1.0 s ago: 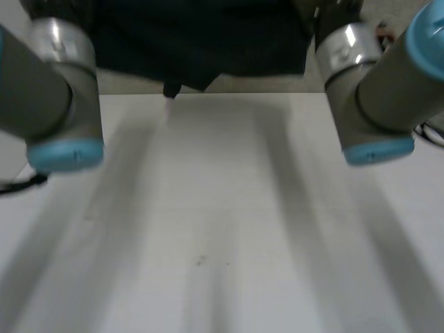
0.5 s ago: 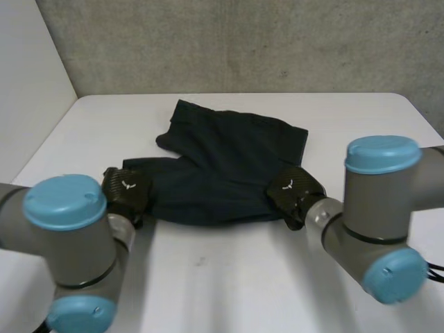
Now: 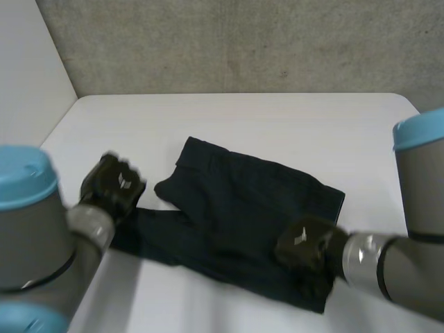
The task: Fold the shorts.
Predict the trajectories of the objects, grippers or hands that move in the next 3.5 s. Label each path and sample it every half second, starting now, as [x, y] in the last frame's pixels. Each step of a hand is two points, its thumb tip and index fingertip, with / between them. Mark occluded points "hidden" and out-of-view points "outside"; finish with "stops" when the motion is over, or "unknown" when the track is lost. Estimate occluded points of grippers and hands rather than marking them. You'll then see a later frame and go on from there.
dark shorts: [234, 222] [240, 197] [240, 197] [240, 197] [270, 195] [272, 198] [254, 206] [237, 213]
left robot hand: [128, 208]/[138, 183] [210, 137]/[214, 119] [196, 128]/[196, 71] [160, 200]/[166, 138] [158, 200]/[163, 136] [156, 181]/[160, 114] [155, 149]/[156, 80] [153, 117]/[153, 45]
right robot hand: [302, 283]/[282, 260] [318, 191]/[312, 177] [332, 166]/[325, 101] [319, 255]/[314, 214] [311, 193]/[294, 167] [310, 154]/[293, 120] [314, 129]/[305, 74] [318, 105]/[316, 28]

